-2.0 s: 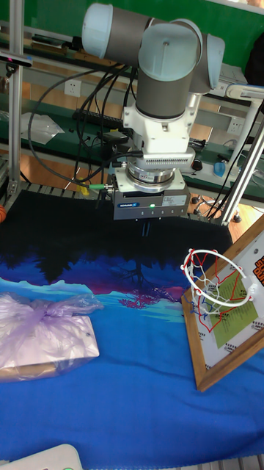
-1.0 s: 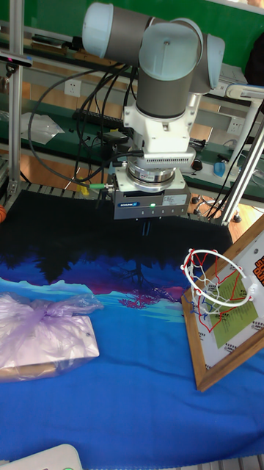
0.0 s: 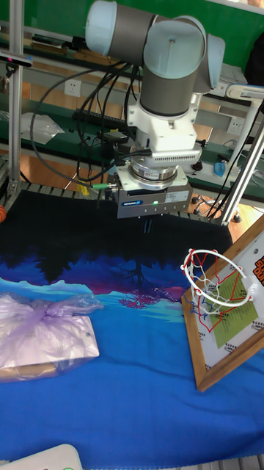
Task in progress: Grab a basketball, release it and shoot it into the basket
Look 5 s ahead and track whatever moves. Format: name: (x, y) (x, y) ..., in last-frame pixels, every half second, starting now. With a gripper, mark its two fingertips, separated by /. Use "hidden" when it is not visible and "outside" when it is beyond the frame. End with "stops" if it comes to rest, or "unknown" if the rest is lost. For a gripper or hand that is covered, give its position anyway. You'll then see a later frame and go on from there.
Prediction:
Schunk two-finger gripper: (145, 233)/(148, 233) (145, 232)/(148, 231) (144, 230)/(147, 230) (140, 230)/(143, 230) (143, 229)/(146, 229) (147, 228)/(150, 228) (150, 222)/(154, 222) (152, 209)/(157, 210) (144, 206)/(148, 206) (118, 216)/(122, 216) (93, 226)/(96, 226)

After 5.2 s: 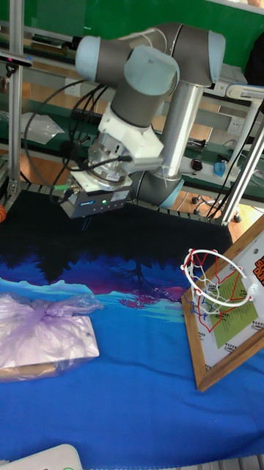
Schunk two-finger gripper: (82, 230)/(85, 230) (81, 234)/(85, 234) (80, 238)/(84, 238) (65, 240)/(68, 240) (40, 241)/(43, 240) (34, 239)/(37, 238) (33, 237)/(35, 235) outside outside outside outside

